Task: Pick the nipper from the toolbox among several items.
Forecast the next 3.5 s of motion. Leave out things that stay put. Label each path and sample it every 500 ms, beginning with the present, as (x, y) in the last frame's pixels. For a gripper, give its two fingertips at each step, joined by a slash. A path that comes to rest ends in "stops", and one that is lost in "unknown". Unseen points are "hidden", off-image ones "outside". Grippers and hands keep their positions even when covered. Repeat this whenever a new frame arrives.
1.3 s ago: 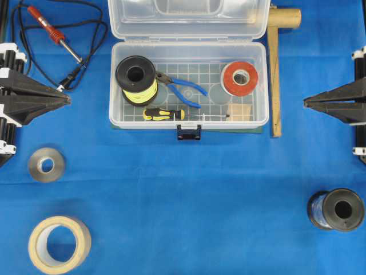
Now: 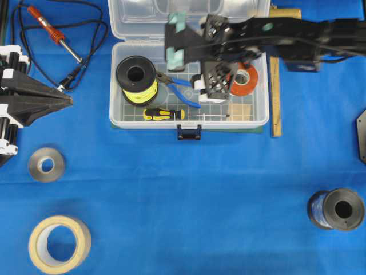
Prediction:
blue-handled nipper pliers: (181, 88) (181, 88) (181, 79) (184, 97) (186, 160) (184, 183) stops
robot's right gripper: (191, 82)/(194, 57) (188, 92)/(191, 74) (188, 81)/(190, 72) (196, 69)/(198, 59) (193, 161)/(193, 150) (195, 182)/(197, 173) (196, 191)/(200, 156) (240, 151)/(241, 107)

